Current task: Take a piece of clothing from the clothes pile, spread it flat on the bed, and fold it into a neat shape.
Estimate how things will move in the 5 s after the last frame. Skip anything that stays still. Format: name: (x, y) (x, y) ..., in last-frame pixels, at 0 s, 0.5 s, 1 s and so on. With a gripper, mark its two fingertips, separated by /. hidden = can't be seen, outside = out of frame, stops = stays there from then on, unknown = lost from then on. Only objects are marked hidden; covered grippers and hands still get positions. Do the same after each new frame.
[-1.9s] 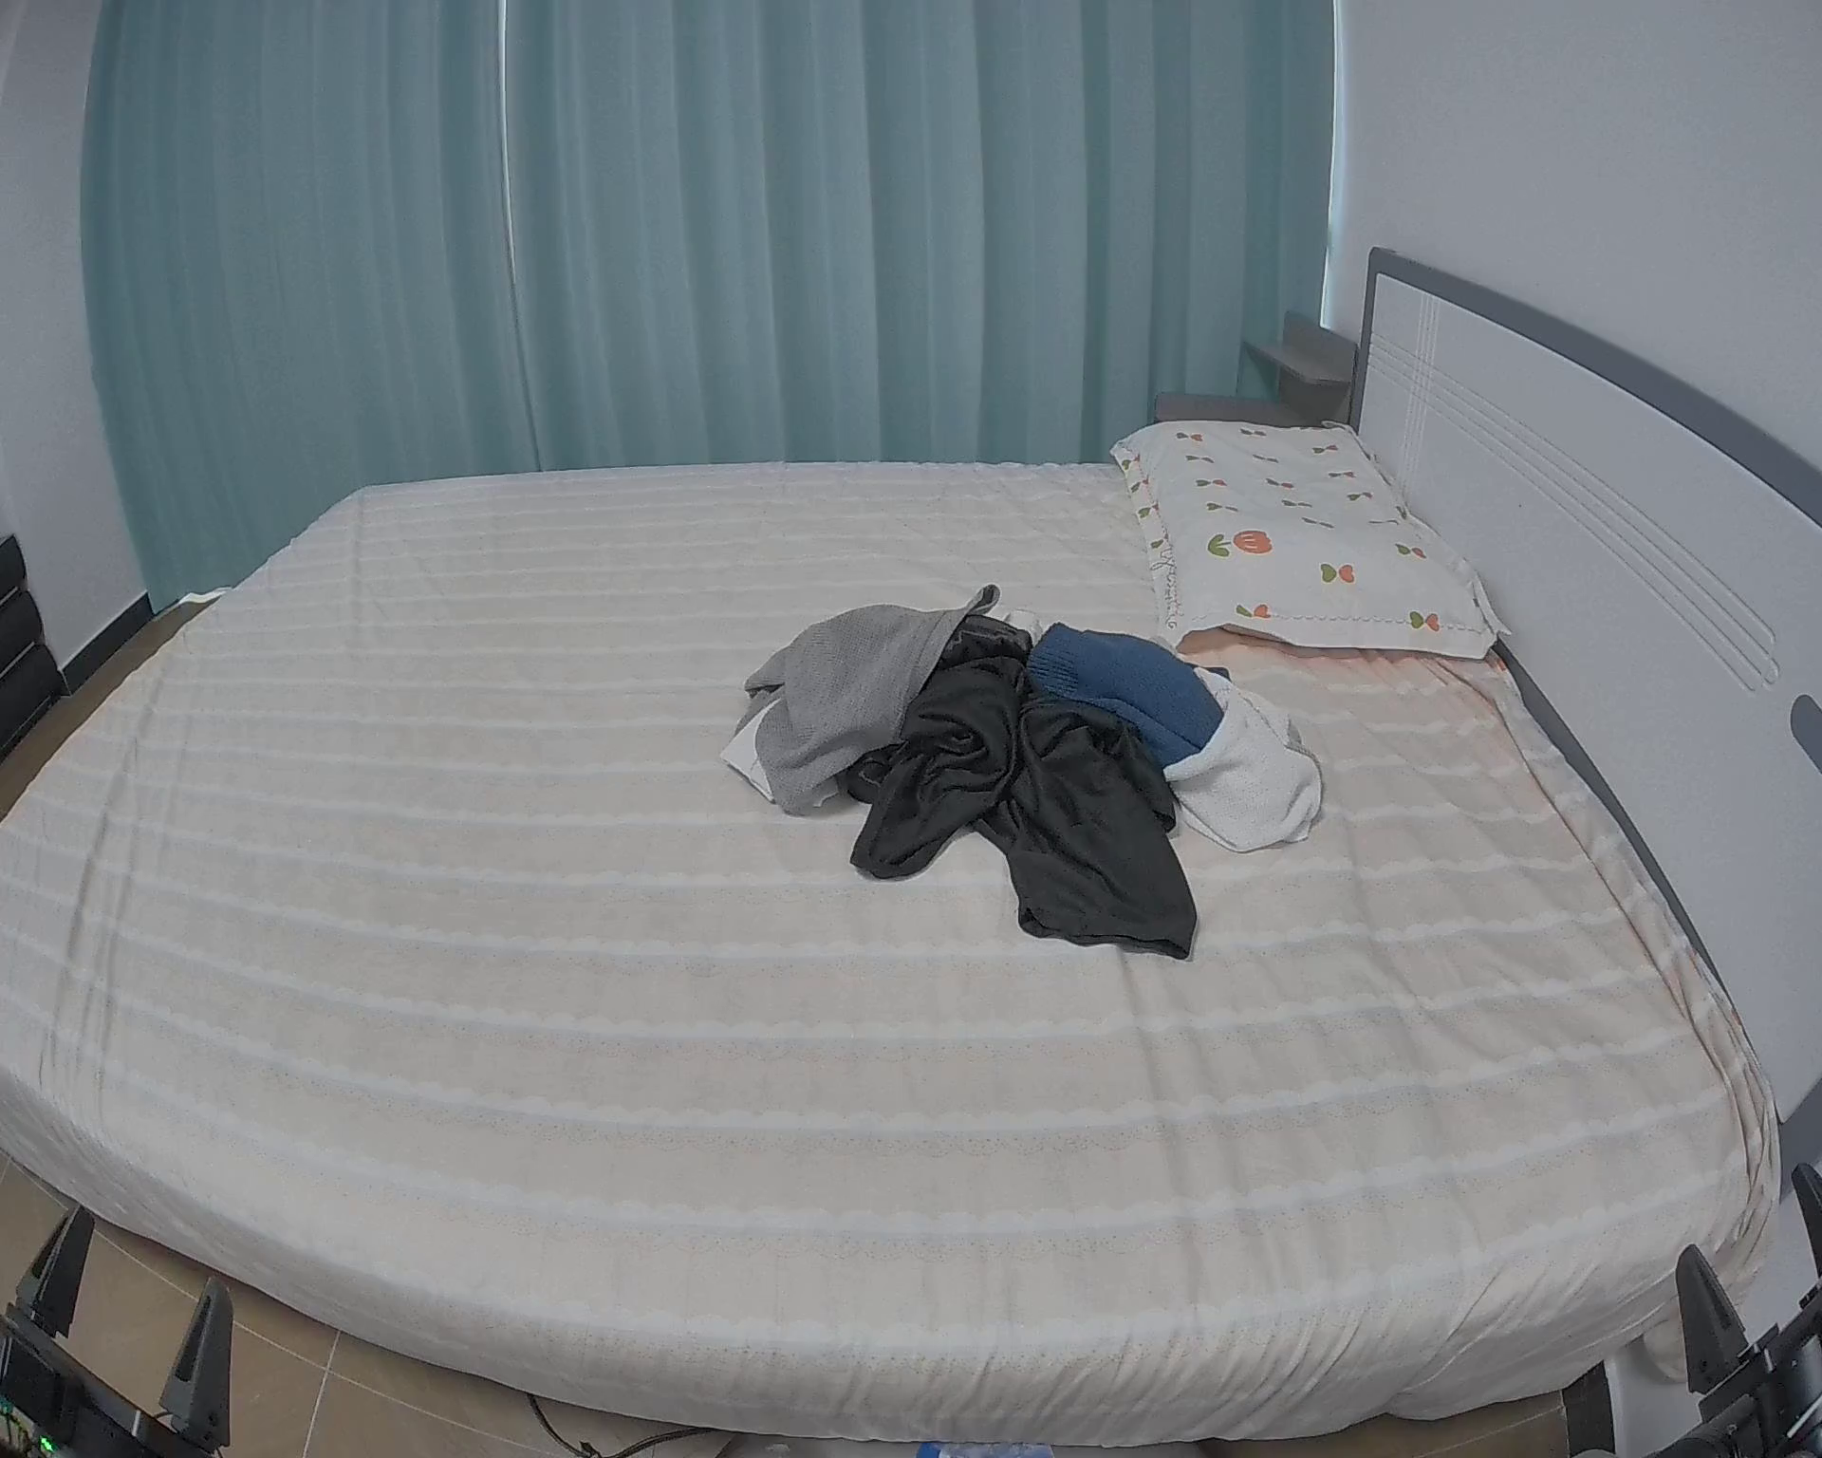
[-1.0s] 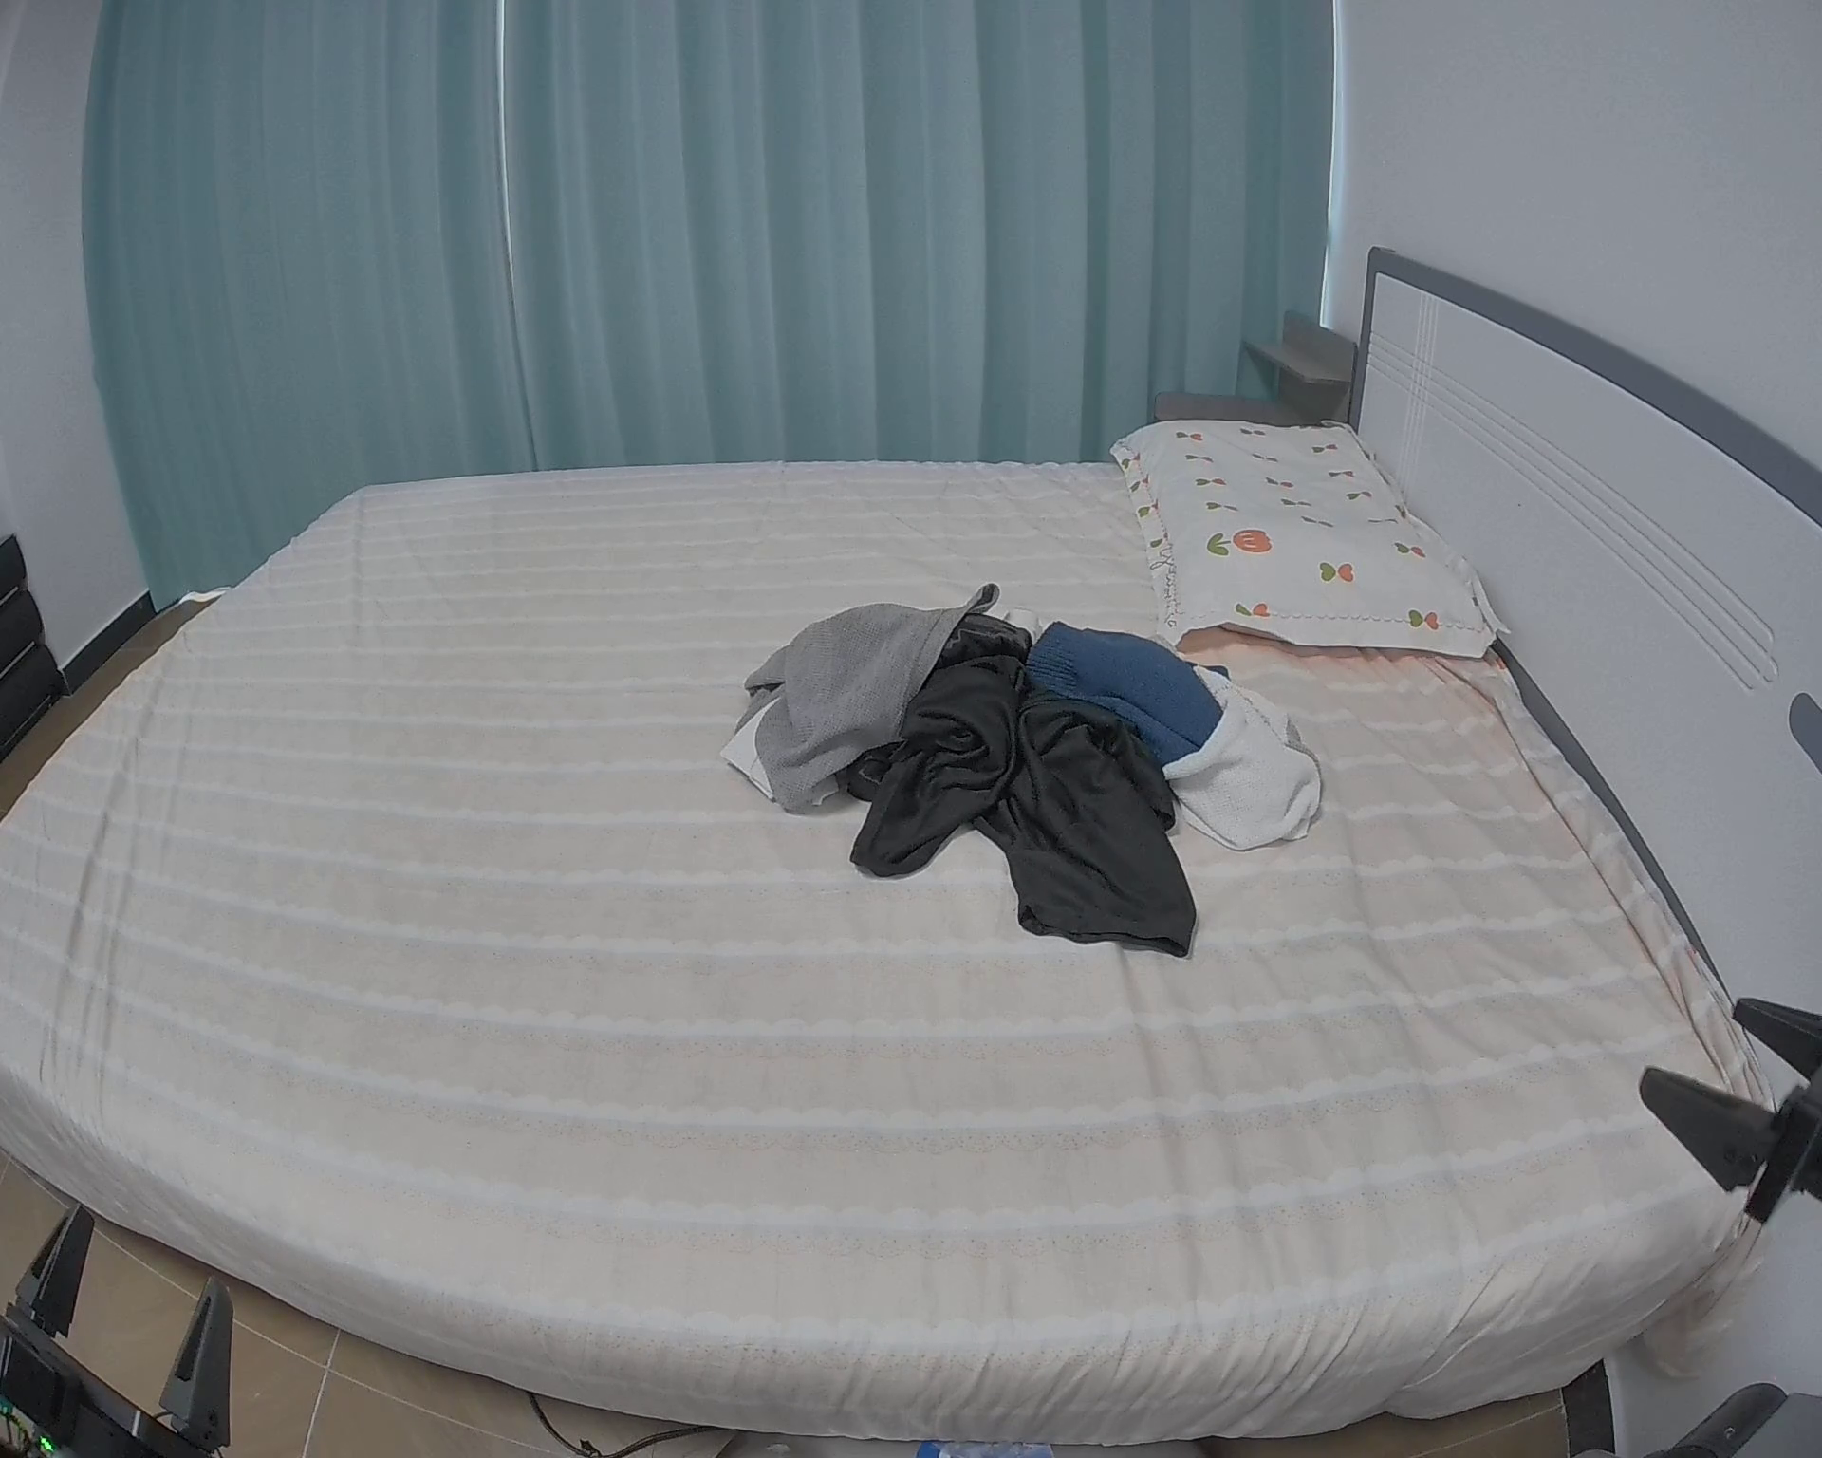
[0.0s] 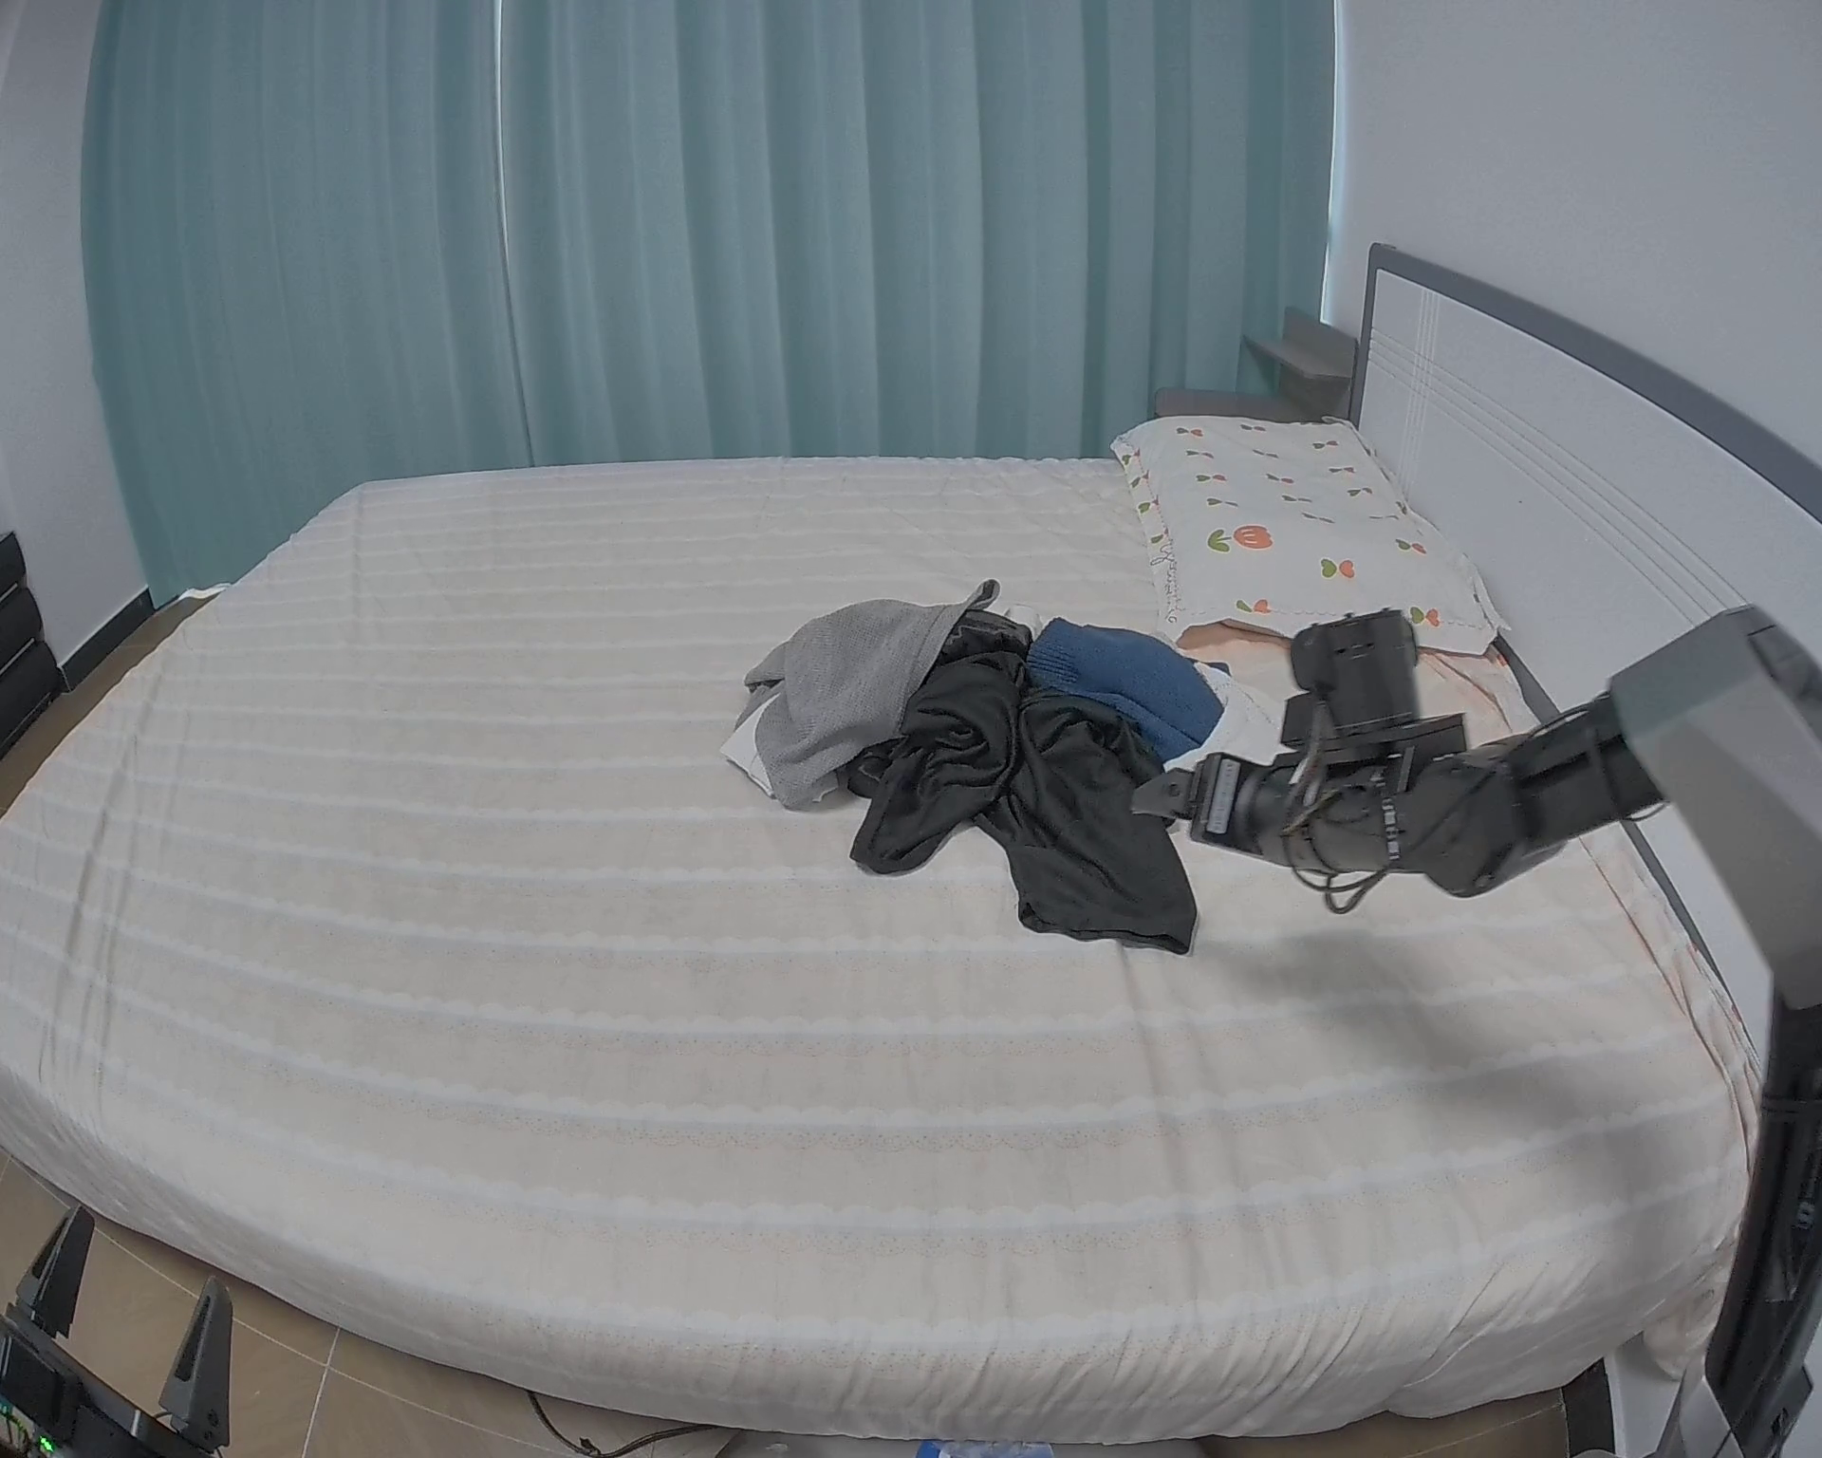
black T-shirt: (1028, 792) (1028, 792) (1028, 792) (1028, 792) (1030, 792) (1061, 822) (1099, 860) (1125, 885) (1135, 889) stops
robot's left gripper: (90, 1215)/(218, 1284) (90, 1215)/(218, 1284) (90, 1215)/(218, 1284) (90, 1215)/(219, 1285) (91, 1215)/(220, 1286) (91, 1215)/(220, 1287) (93, 1213)/(229, 1294) (39, 1106)/(155, 1189) (267, 1034)/(394, 1121) (584, 1050)/(724, 1103) (753, 1039)/(895, 1075)
robot's right gripper: (1123, 796)/(1239, 832) (1074, 873)/(1183, 907) (1077, 887)/(1186, 918) (1108, 904)/(1129, 910) (1126, 897)/(1134, 900) (1173, 955)/(1182, 959) (1274, 903)/(1281, 908) (1376, 773)/(1379, 779) (1365, 778)/(1368, 784) (1352, 722)/(1356, 728) (1336, 685)/(1339, 691)

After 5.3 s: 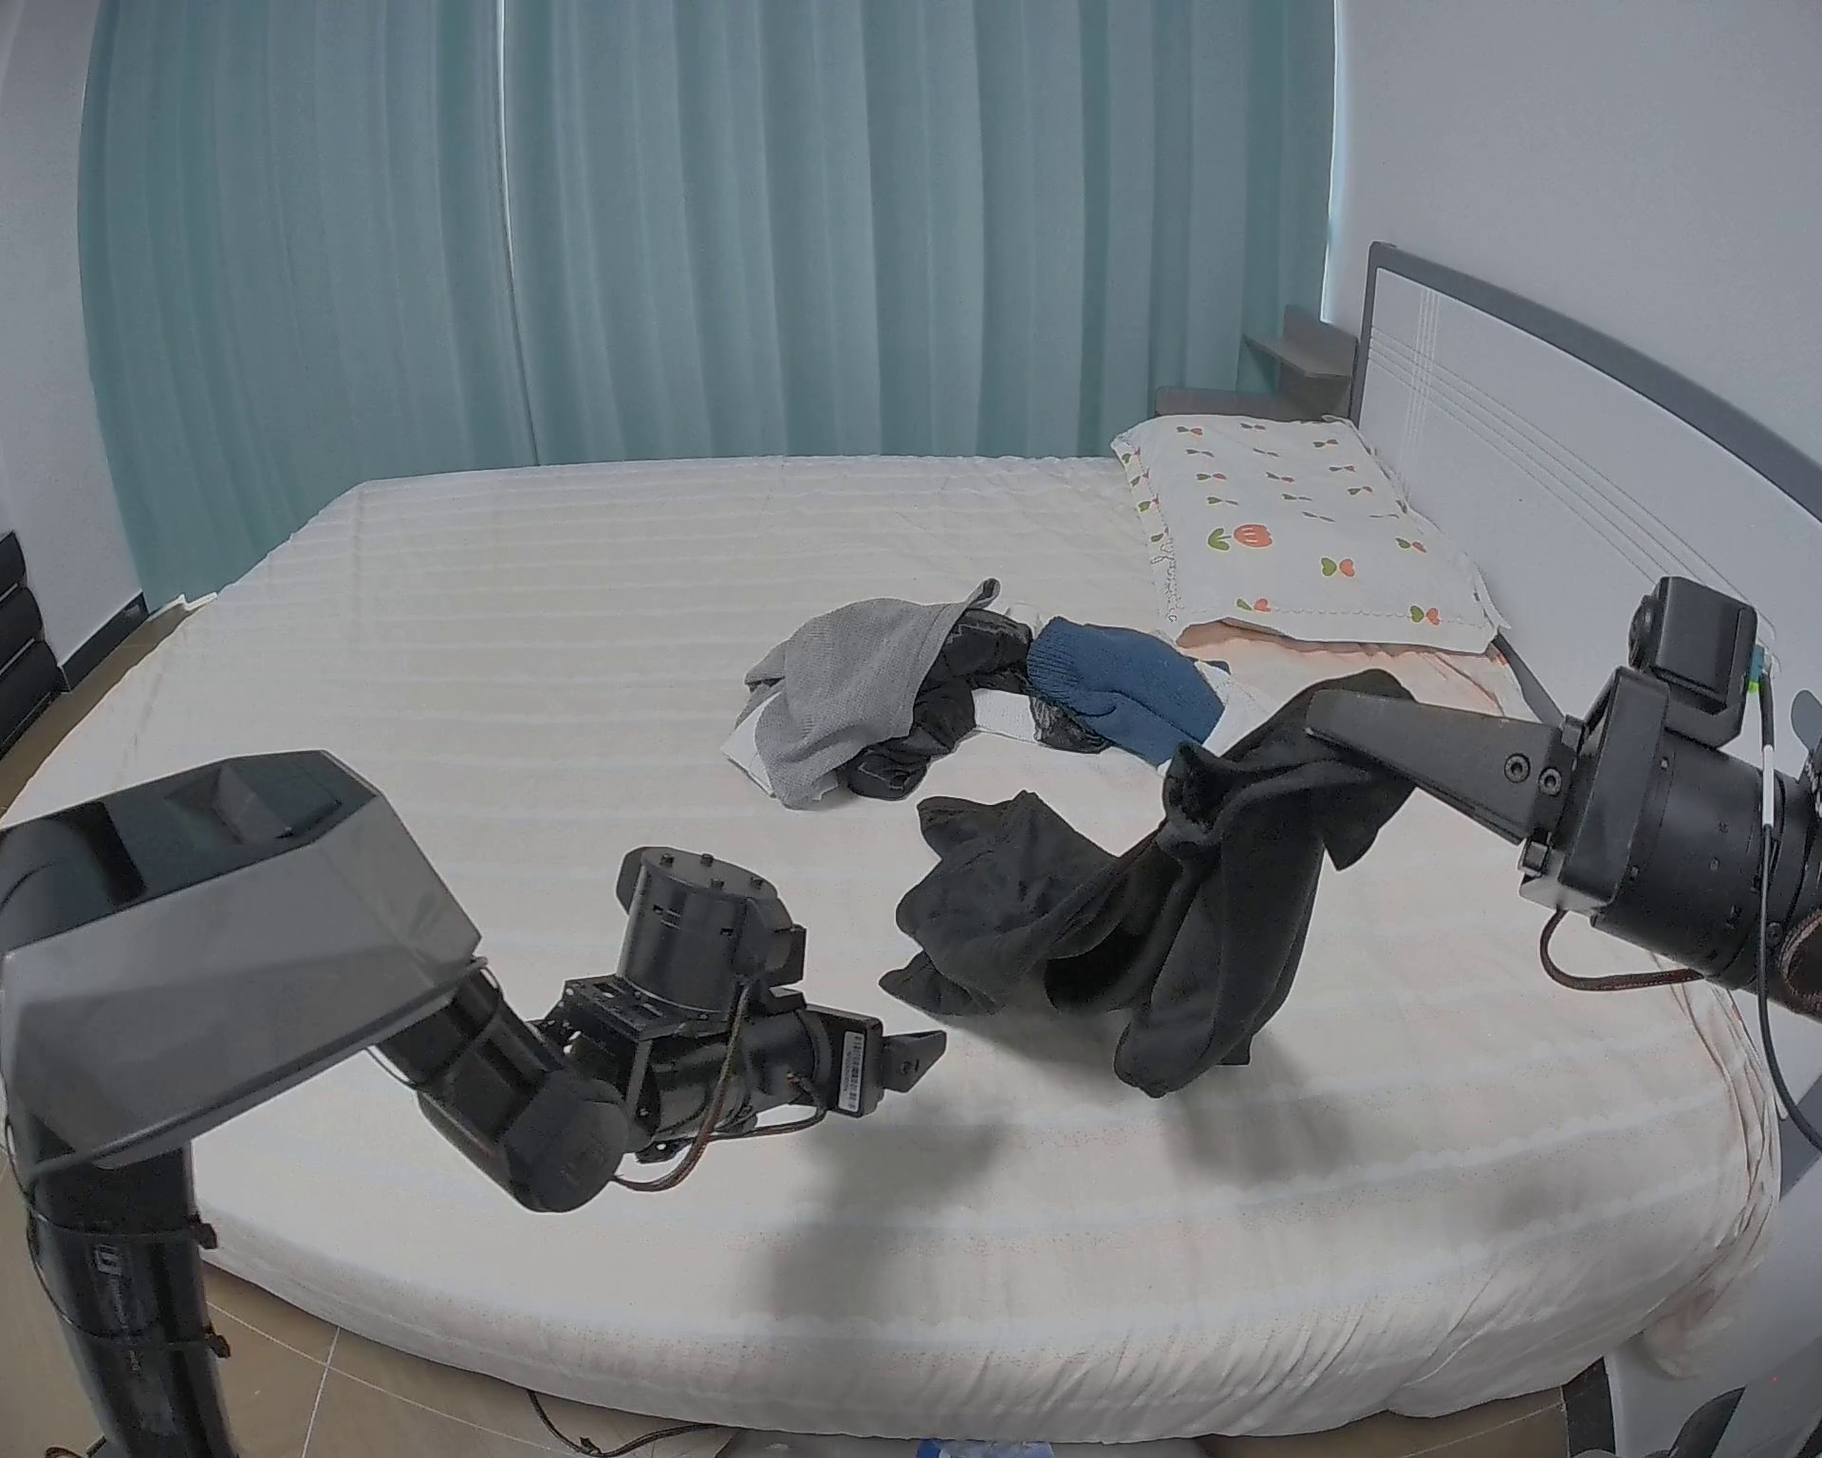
black T-shirt: (1153, 891) (1163, 879) (1154, 906) (1136, 940) (1092, 970) (1048, 999) (1027, 999) (1025, 988) (1045, 983) (1077, 978) (1110, 974)
robot's left gripper: (805, 1003)/(943, 1031) (882, 973)/(1012, 996) (912, 998)/(922, 999) (837, 919)/(845, 917) (719, 769)/(726, 765) (684, 887)/(690, 882) (674, 950)/(680, 946) (673, 950)/(680, 945) (654, 926)/(661, 921) (644, 910)/(650, 905) (637, 899)/(644, 894)
robot's right gripper: (1335, 677)/(1338, 683) (1354, 637)/(1356, 644) (1368, 651)/(1371, 658) (1323, 711)/(1328, 717) (1354, 603)/(1358, 610) (1298, 822)/(1301, 830) (1286, 892)/(1290, 899) (1294, 886)/(1299, 893) (1303, 869)/(1308, 877) (1314, 841)/(1318, 849) (1324, 808)/(1328, 816)

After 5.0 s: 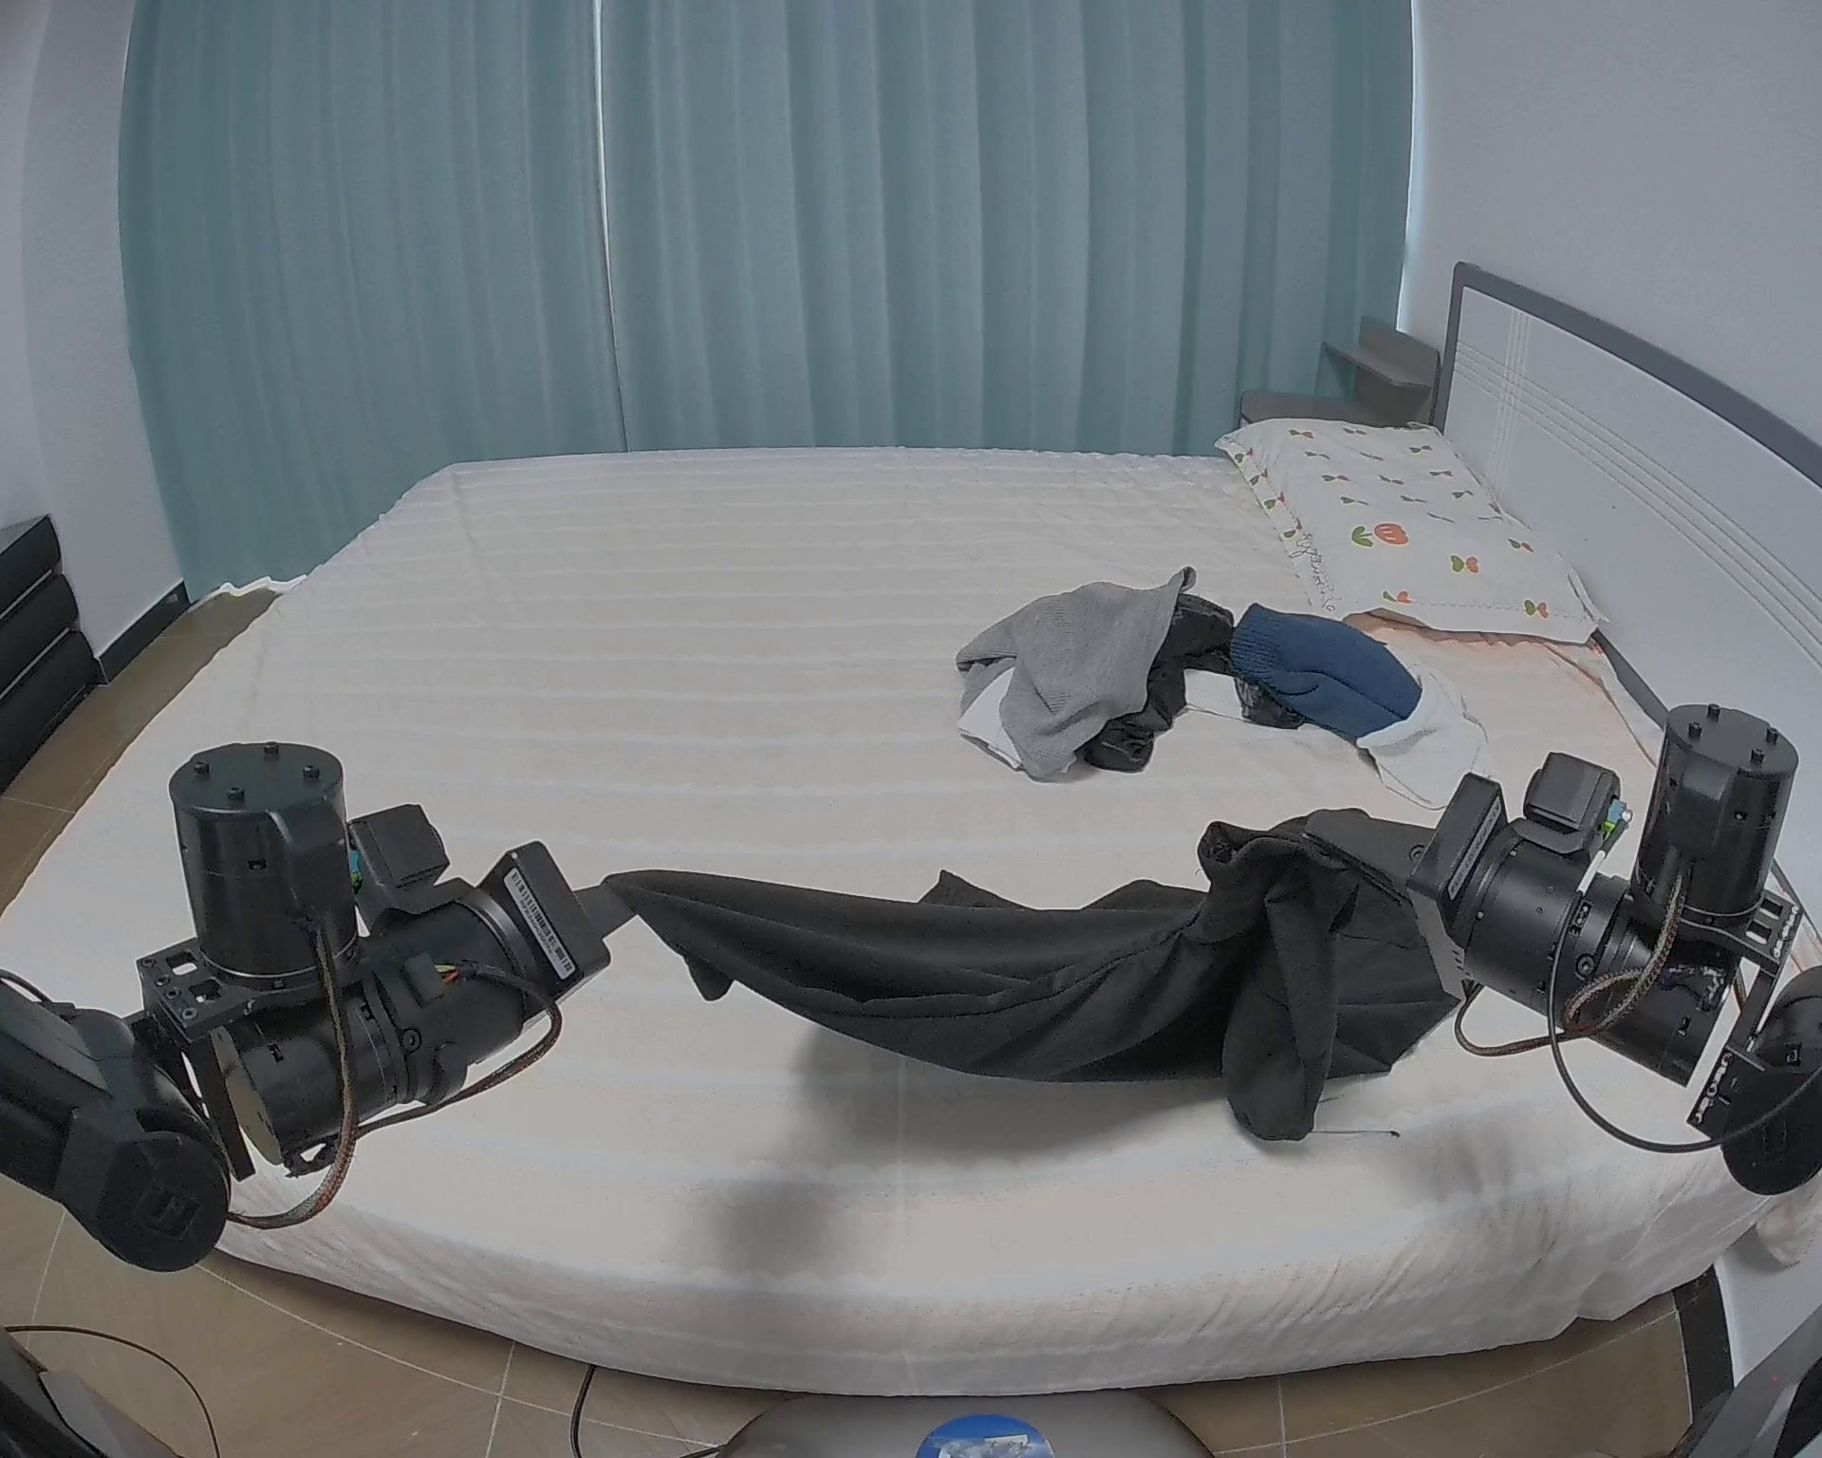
black T-shirt: (1110, 974) (1125, 982) (1133, 988) (1137, 994) (1136, 1014) (1115, 1019) (1133, 915) (1095, 858) (1055, 866) (1037, 949) (1023, 1005)
robot's left gripper: (637, 899)/(644, 894) (636, 900)/(642, 895) (635, 901)/(642, 896) (632, 904)/(638, 899) (626, 938)/(632, 933) (637, 990)/(644, 986) (526, 859)/(533, 853) (568, 561)/(576, 552) (671, 605)/(678, 598) (739, 690)/(746, 685) (749, 663)/(754, 658)
robot's right gripper: (1324, 808)/(1328, 816) (1331, 799)/(1335, 807) (1334, 798)/(1337, 806) (1335, 797)/(1339, 805) (1351, 810)/(1355, 818) (1421, 850)/(1423, 858) (1686, 558)/(1684, 570) (1621, 232)/(1624, 246) (1417, 310)/(1422, 319) (1323, 473)/(1329, 480) (1317, 561)/(1323, 568)

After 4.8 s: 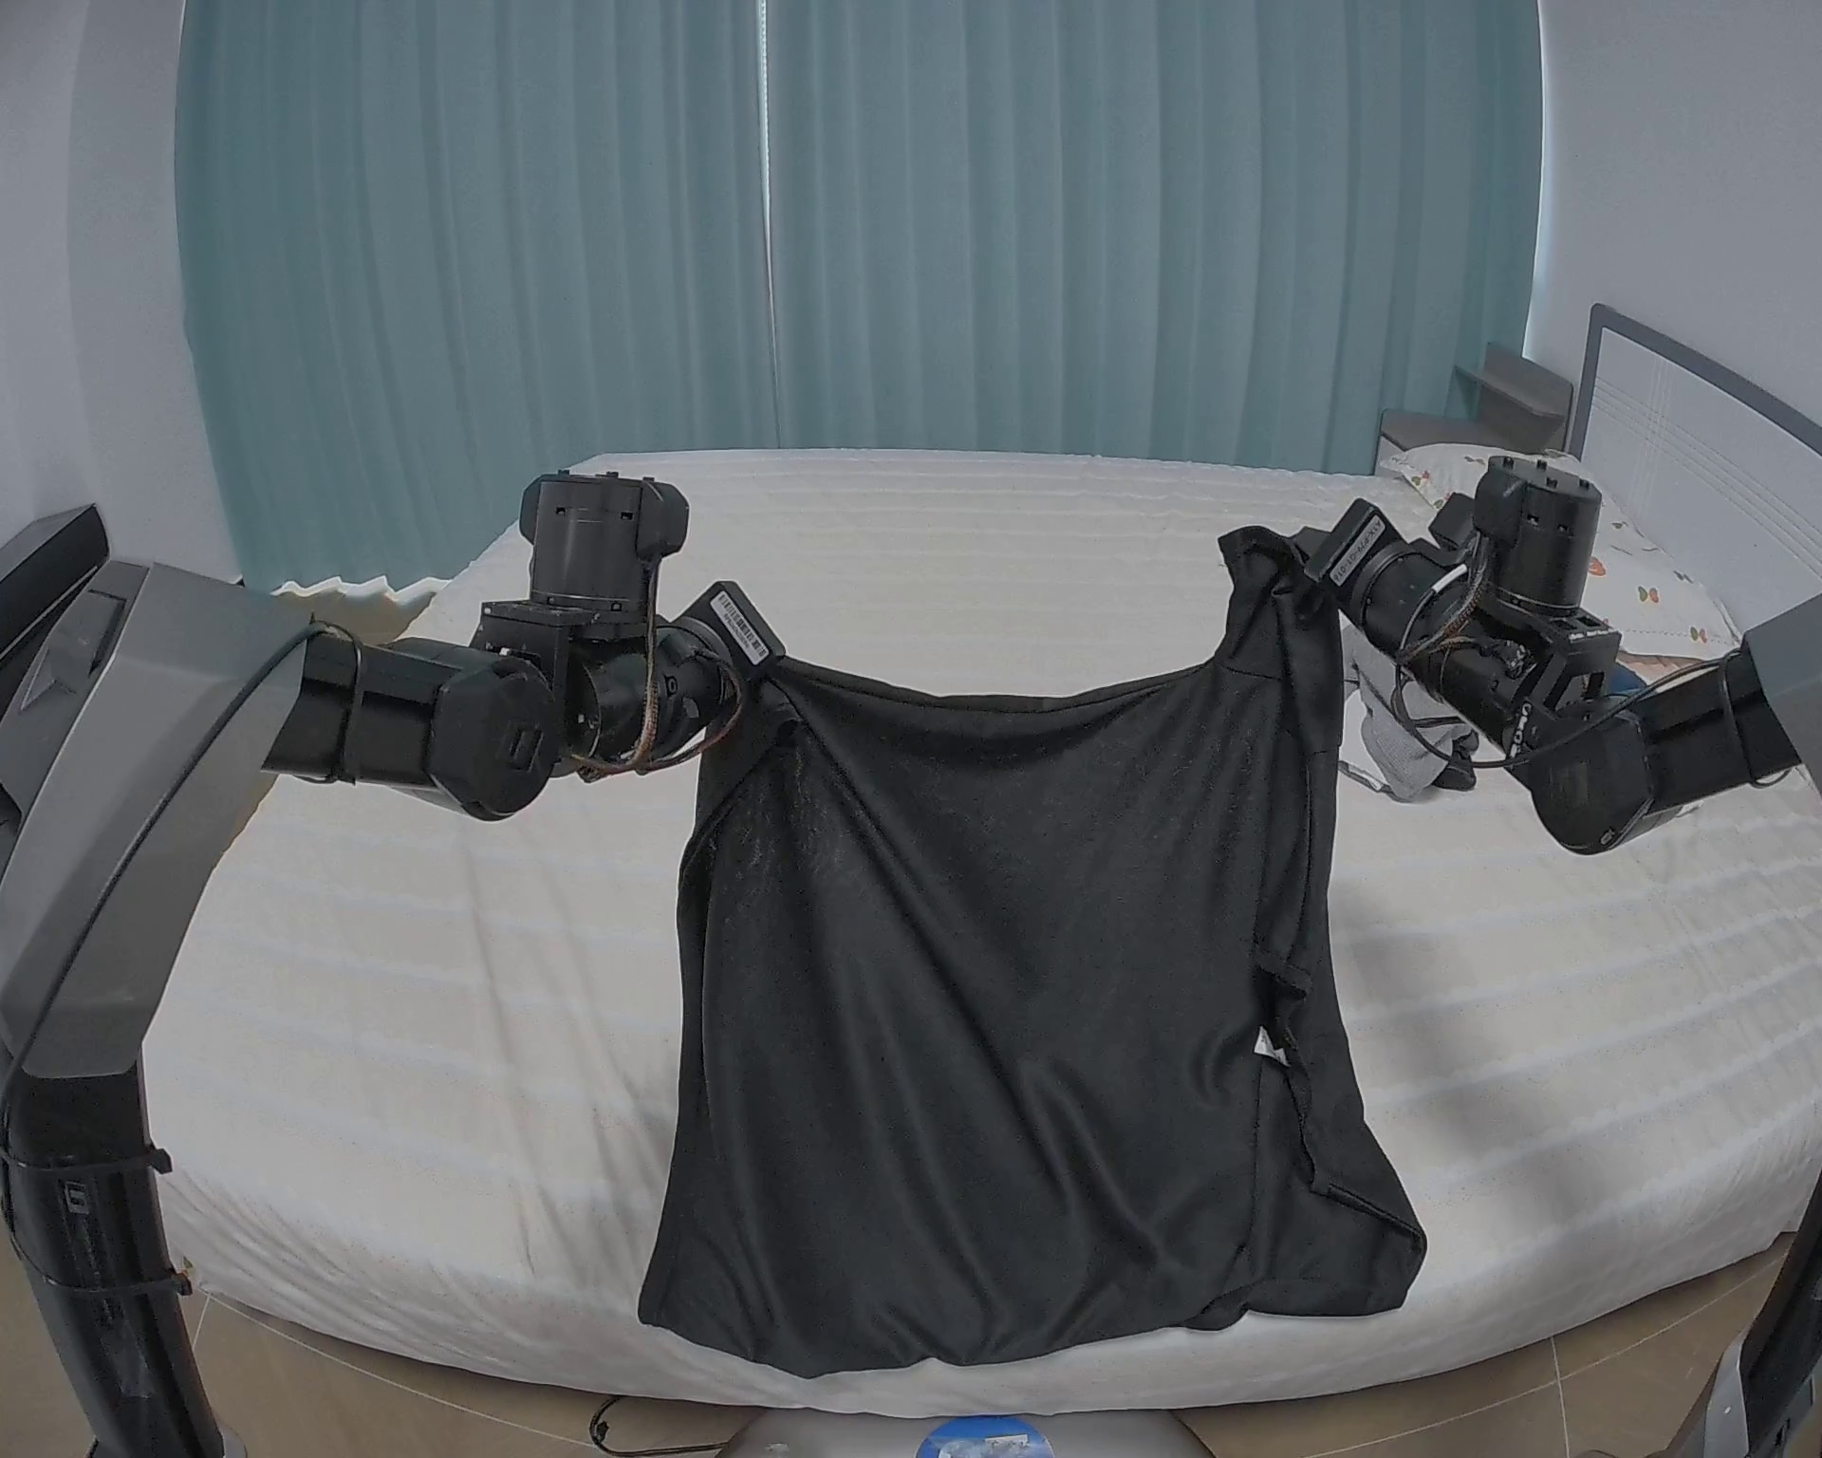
black T-shirt: (1025, 1002) (1019, 1008) (1012, 1072) stops
robot's left gripper: (743, 663)/(749, 658) (760, 709)/(765, 705) (704, 854)/(801, 781) (673, 957)/(771, 879) (659, 1028)/(738, 921) (655, 1047)/(731, 936) (653, 1057)/(730, 948) stops
robot's right gripper: (1318, 538)/(1324, 545) (1297, 581)/(1304, 588) (1223, 716)/(1304, 781) (1254, 820)/(1334, 881) (1197, 903)/(1283, 957) (1208, 950)/(1220, 957) (1277, 910)/(1297, 923) (1228, 845)/(1315, 904) (1180, 905)/(1285, 949) (1193, 943)/(1280, 971) (1273, 941)/(1281, 944)

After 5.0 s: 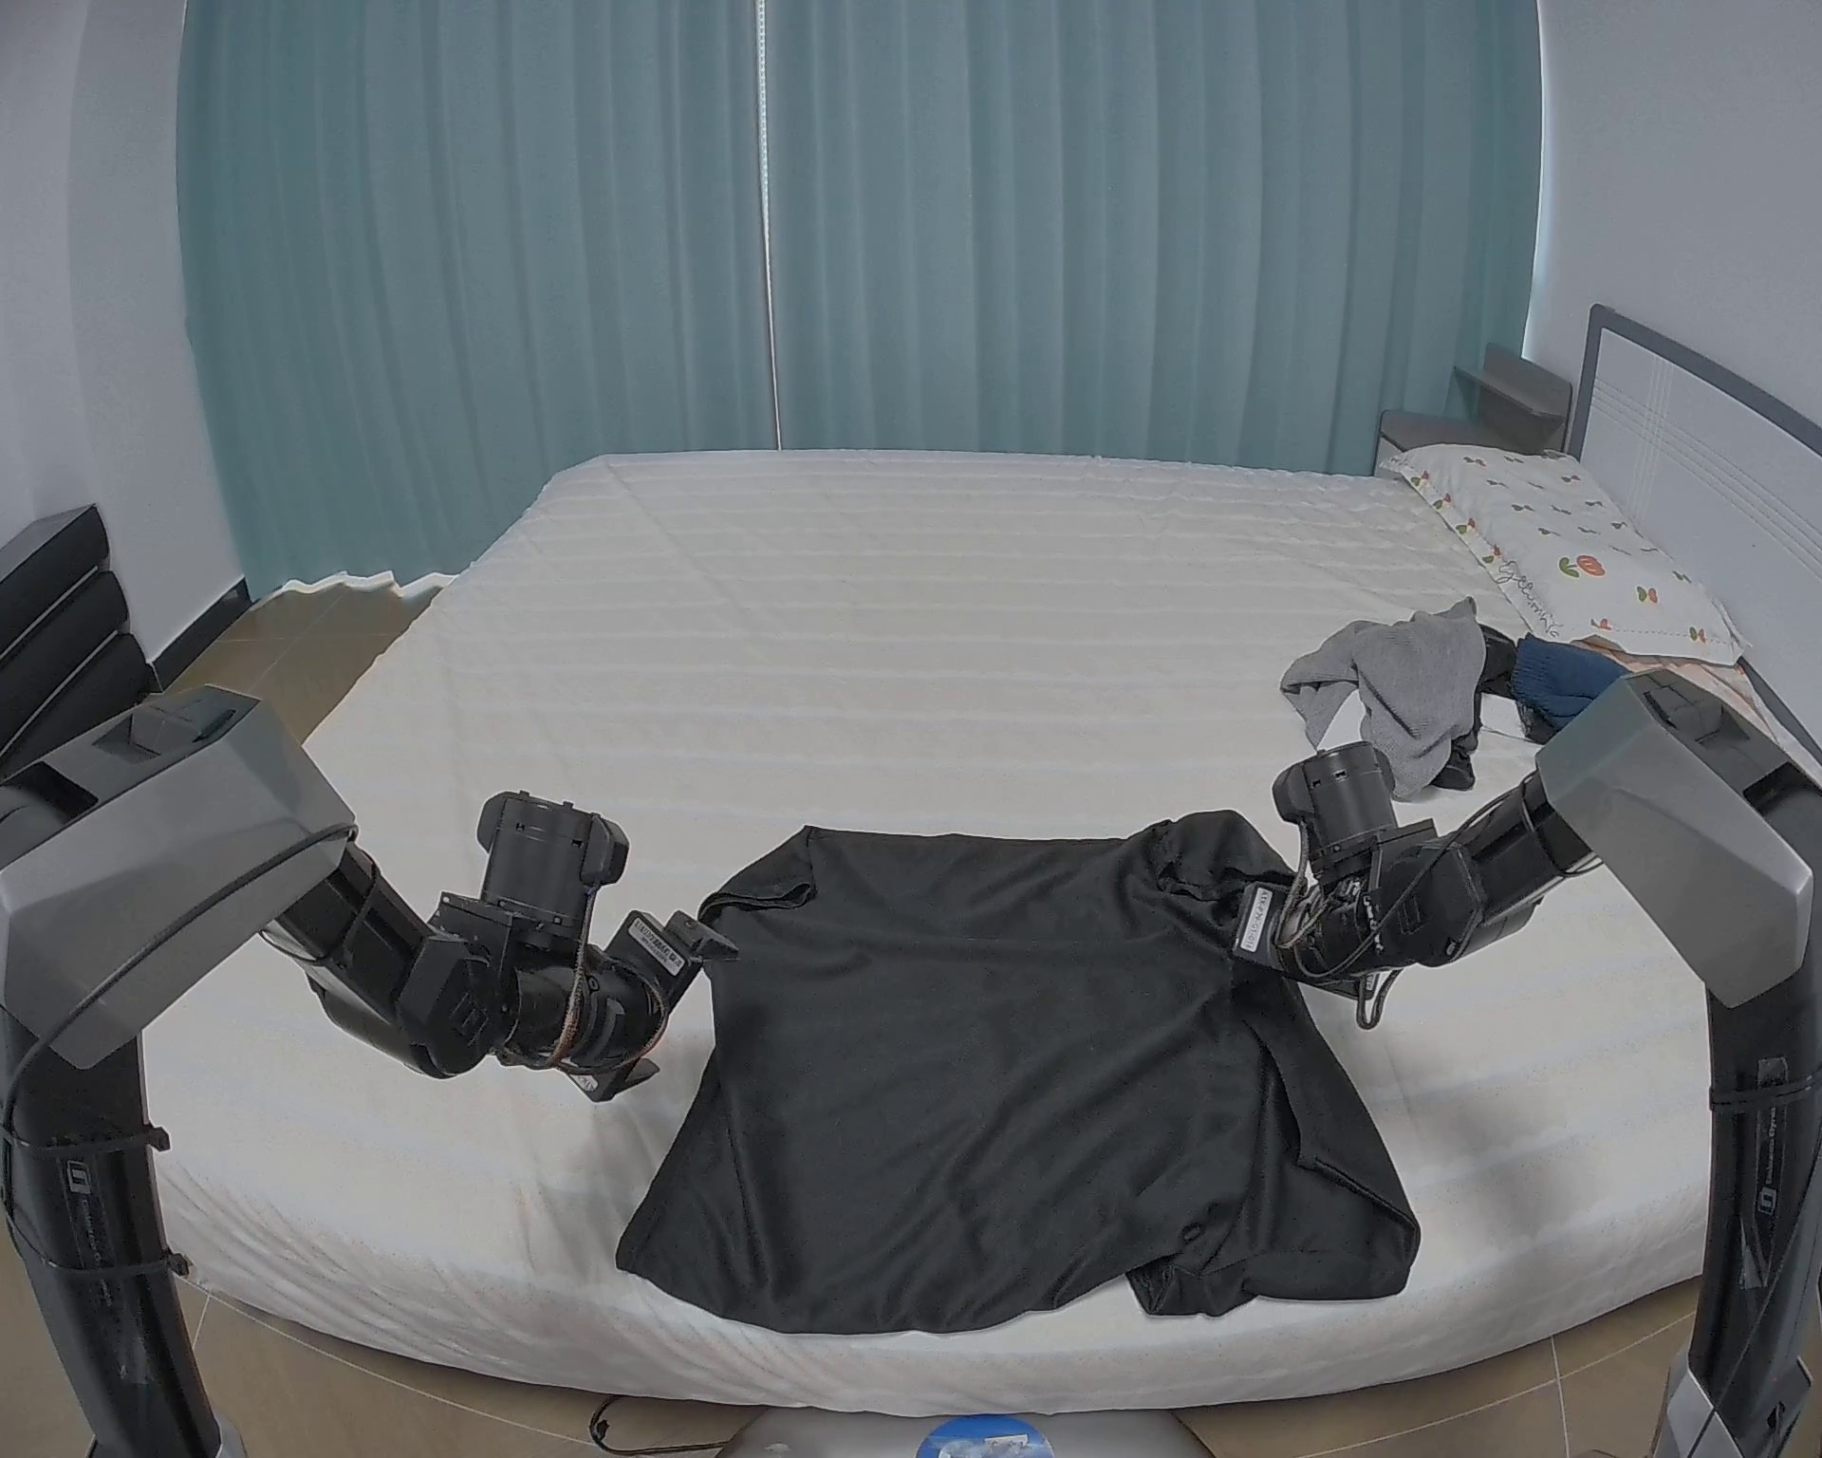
black T-shirt: (1014, 1076) (1022, 1074) (1031, 1071) (1039, 1069) (1042, 1068) (1042, 1068) (1033, 1055) (1022, 1038) (957, 1039) (928, 1039) (928, 991)
robot's left gripper: (654, 1065)/(730, 957) (653, 1069)/(729, 961) (651, 1075)/(728, 968) (650, 1075)/(727, 968) (648, 1079)/(725, 972) (645, 1079)/(724, 973) (649, 1071)/(726, 961) (659, 1077)/(738, 966) (657, 1076)/(737, 965) (632, 1112)/(714, 1002) (538, 1175)/(629, 1081)
robot's right gripper: (1273, 941)/(1281, 944) (1335, 919)/(1342, 922) (1395, 888)/(1401, 892) (1396, 862)/(1461, 916) (1396, 862)/(1466, 928) (1408, 880)/(1475, 952) (1344, 911)/(1406, 993) (1336, 961)/(1398, 1044) (1329, 983)/(1395, 1064) (1308, 1010)/(1379, 1087) (1297, 1032)/(1371, 1106)

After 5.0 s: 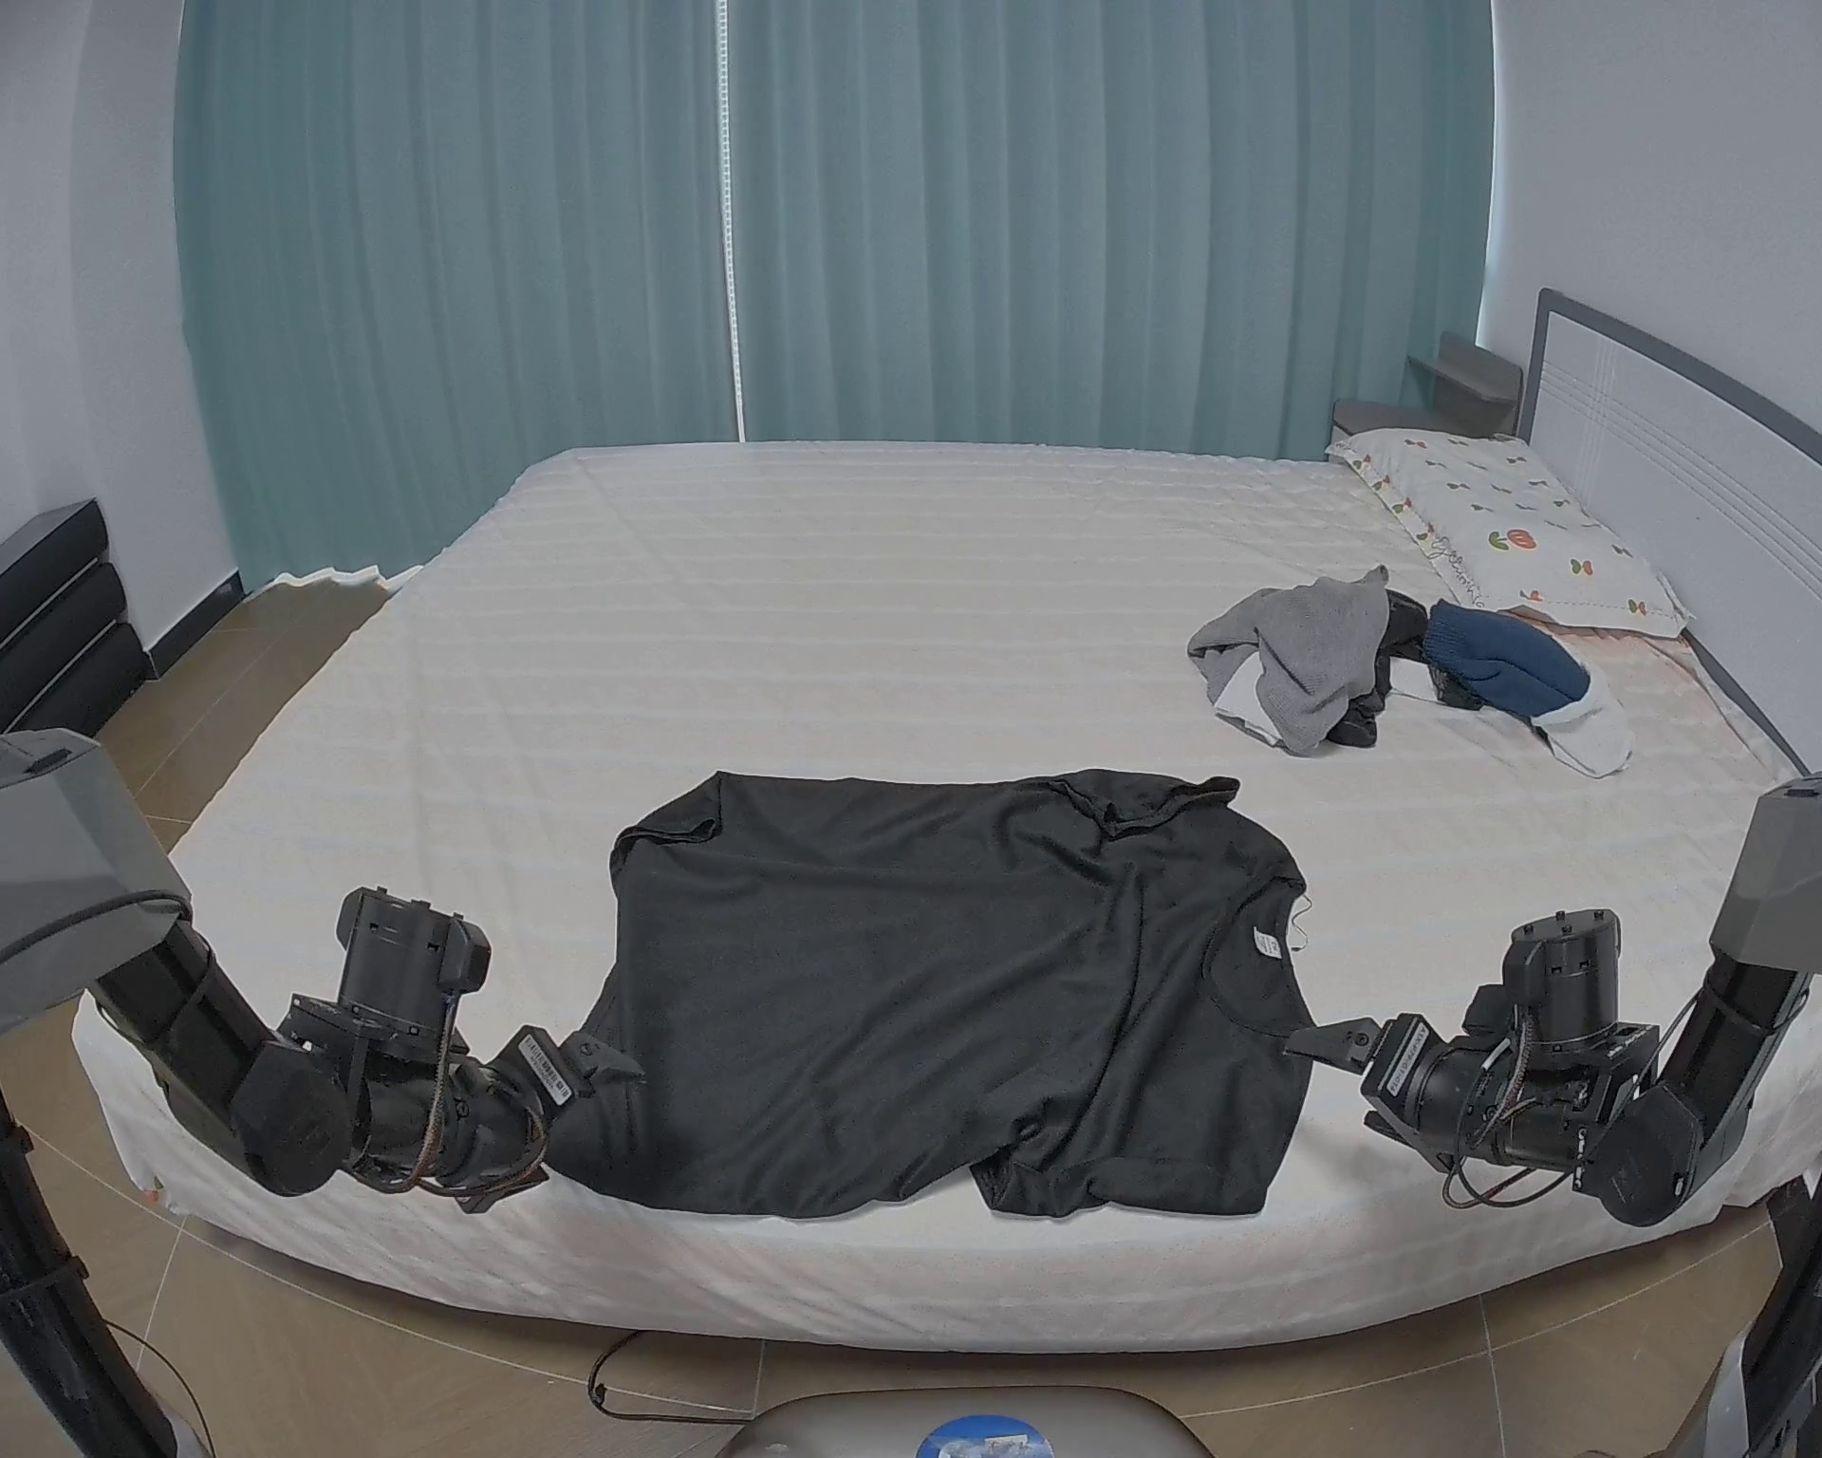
black T-shirt: (928, 991) (928, 991) (928, 991) (926, 988) (924, 983) (918, 967) (914, 936) (912, 924) stops
robot's left gripper: (538, 1175)/(629, 1081) (522, 1174)/(616, 1094) (531, 1140)/(576, 1102) (503, 1083)/(509, 1078) (488, 1069)/(494, 1064) (463, 1000)/(467, 993) (438, 936)/(441, 928) (448, 959)/(451, 951) (458, 986)/(460, 979) stops
robot's right gripper: (1297, 1032)/(1371, 1106) (1291, 1045)/(1367, 1117) (1271, 1073)/(1350, 1140) (1227, 1099)/(1310, 1160) (1243, 1084)/(1248, 1088) (1259, 927)/(1262, 931) (1232, 826)/(1235, 831) (1202, 794)/(1215, 807) (1171, 795)/(1242, 871) (1102, 935)/(1188, 1005) (1058, 950)/(1143, 1024)

